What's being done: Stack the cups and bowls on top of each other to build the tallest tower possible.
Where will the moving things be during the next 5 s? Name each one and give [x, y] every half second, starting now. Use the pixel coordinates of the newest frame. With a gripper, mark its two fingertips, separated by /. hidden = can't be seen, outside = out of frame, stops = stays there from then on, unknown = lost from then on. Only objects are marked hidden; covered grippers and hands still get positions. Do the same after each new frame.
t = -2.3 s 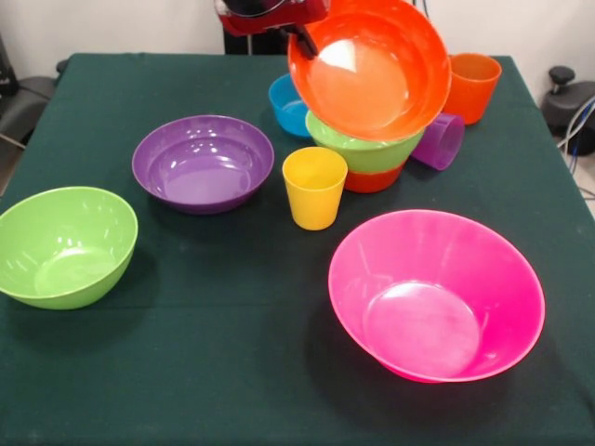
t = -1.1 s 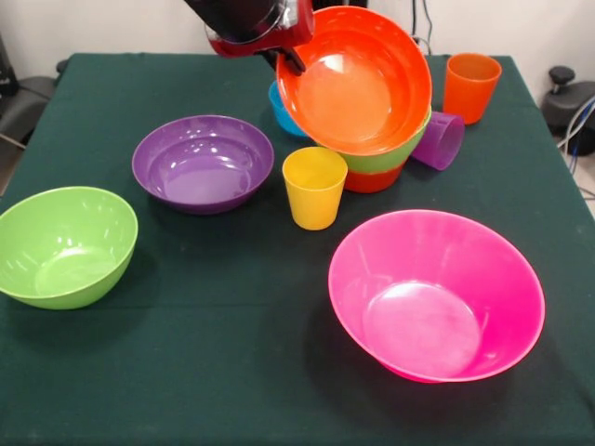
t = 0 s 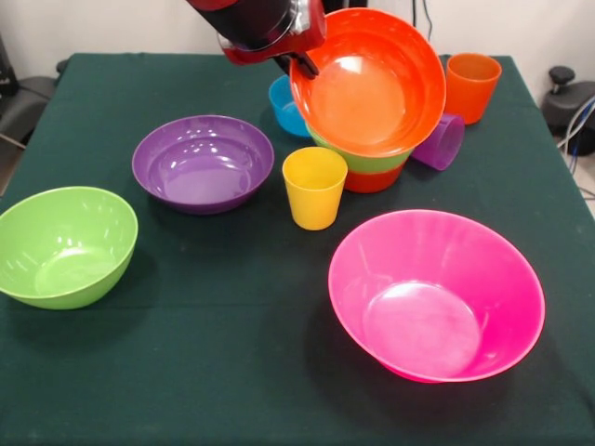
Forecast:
wide orange bowl: [368, 82] [376, 72] [381, 62] [370, 67] [356, 85] [353, 90] [354, 83] [363, 82] [367, 83] [368, 86] [371, 99]
robot gripper: [300, 78]/[314, 75] [307, 71]/[321, 68] [312, 60]/[325, 57] [301, 64]/[315, 61] [288, 83]/[302, 80] [284, 93]/[298, 90] [288, 82]/[302, 79] [296, 83]/[310, 80] [300, 83]/[314, 81] [301, 87]/[315, 84] [296, 91]/[321, 85]

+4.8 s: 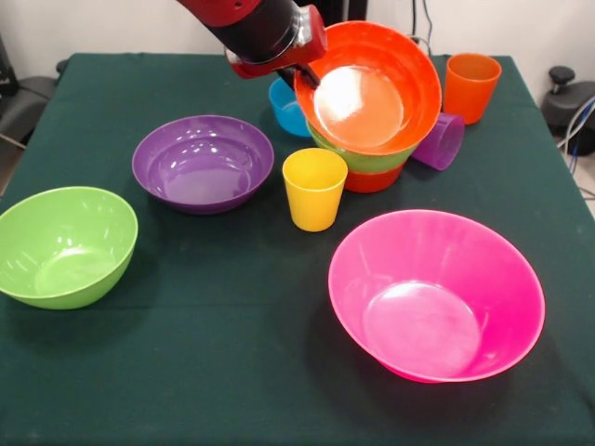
wide orange bowl: [368, 88] [374, 108] stops
robot gripper: [301, 89]/[315, 86] [291, 92]/[326, 84] [287, 94]/[330, 83] [285, 91]/[328, 80] [296, 96]/[340, 84] [302, 99]/[348, 87] [292, 138]/[338, 129] [287, 155]/[334, 149] [289, 156]/[336, 151] [297, 162]/[344, 159] [296, 161]/[342, 161]

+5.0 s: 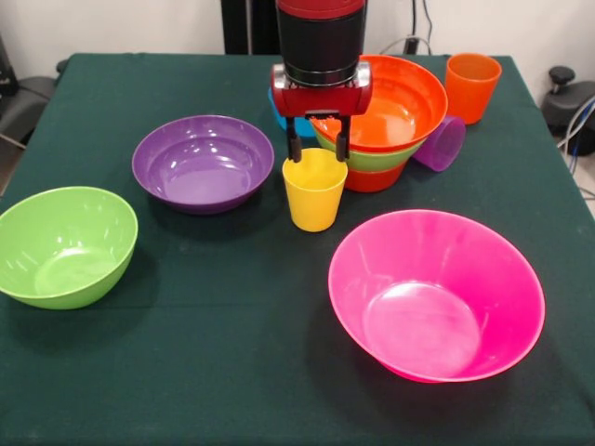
large pink bowl: [436, 295] [436, 295] [436, 295] [436, 295] [436, 295] [437, 297] [446, 314] [453, 322] stops
yellow cup: [315, 189] [315, 189] [319, 185] [330, 184] [333, 188] [334, 202] [327, 229] [311, 233] [294, 235] stops
robot gripper: [296, 161]/[342, 161] [296, 163]/[341, 164] [300, 162]/[345, 163] [320, 170]/[364, 172] [327, 185]/[372, 187] [332, 210]/[379, 211] [334, 227]/[385, 229] [336, 230]/[388, 233] [349, 215]/[403, 216] [358, 202]/[413, 202] [359, 212]/[414, 213]

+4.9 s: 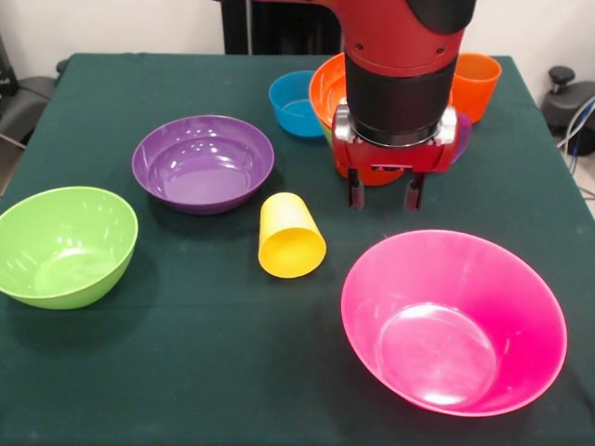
large pink bowl: [454, 322] [454, 322] [454, 322] [453, 322] [451, 319] [449, 317] stops
robot gripper: [357, 209]/[412, 210] [367, 223]/[423, 225] [382, 235]/[435, 238] [378, 253]/[432, 257] [367, 255]/[421, 261] [359, 246]/[413, 251] [357, 248]/[412, 253] [354, 248]/[409, 254] [345, 249]/[400, 256] [339, 252]/[393, 259] [334, 261]/[385, 269]

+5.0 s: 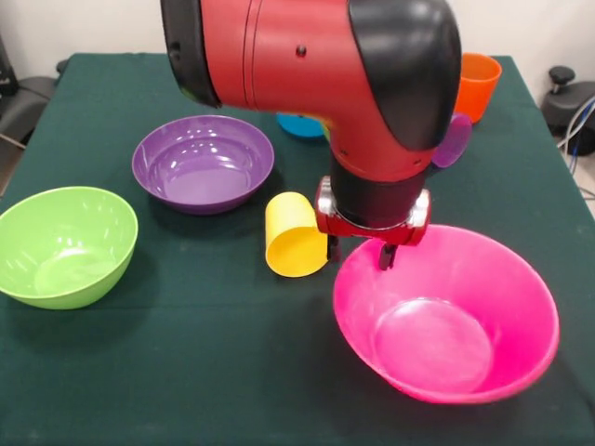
large pink bowl: [446, 313] [445, 291] [456, 296] [456, 296] [437, 272] [394, 252] [381, 242] [413, 226] [423, 201] [432, 186] [444, 155]
yellow cup: [298, 235] [298, 235] [298, 235] [298, 235] [298, 235] [286, 233] [257, 236] [268, 236] [290, 233] [307, 231] [311, 230]
robot gripper: [334, 261]/[385, 269] [337, 269]/[373, 277] [345, 274]/[368, 277] [347, 272]/[367, 274] [338, 238]/[356, 241] [307, 210]/[324, 213] [304, 196]/[321, 198] [332, 184]/[349, 185] [342, 161]/[359, 161] [348, 146]/[366, 146] [355, 119]/[373, 119]

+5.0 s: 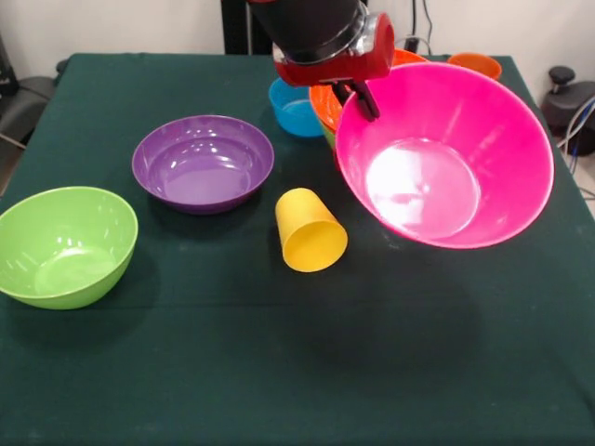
large pink bowl: [444, 155] [441, 111] [443, 73] [432, 41] [407, 23] [380, 22] [375, 25] [381, 40] [388, 55] [386, 60] [383, 78]
yellow cup: [311, 230] [305, 231] [299, 233] stops
robot gripper: [355, 119]/[373, 119] [351, 78]/[368, 78] [354, 42]/[372, 42] [347, 13]/[363, 12] outside outside [297, 2]/[313, 0] [304, 15]/[320, 13] [312, 29]/[328, 27] [311, 34]/[328, 32] [302, 39]/[338, 30]

